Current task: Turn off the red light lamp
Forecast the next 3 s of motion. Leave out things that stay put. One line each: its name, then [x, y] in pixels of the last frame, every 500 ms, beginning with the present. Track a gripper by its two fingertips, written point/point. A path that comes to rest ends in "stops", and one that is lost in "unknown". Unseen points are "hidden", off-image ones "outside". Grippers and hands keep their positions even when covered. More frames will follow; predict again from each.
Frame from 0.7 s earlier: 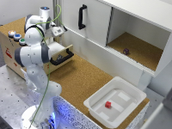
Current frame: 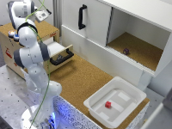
gripper: [33, 25]/[26, 29] [23, 26]/[14, 29] [17, 24]/[9, 28] [15, 24]/[8, 27] [13, 26]/[10, 27] [12, 28]/[12, 28] [12, 27]/[12, 27]

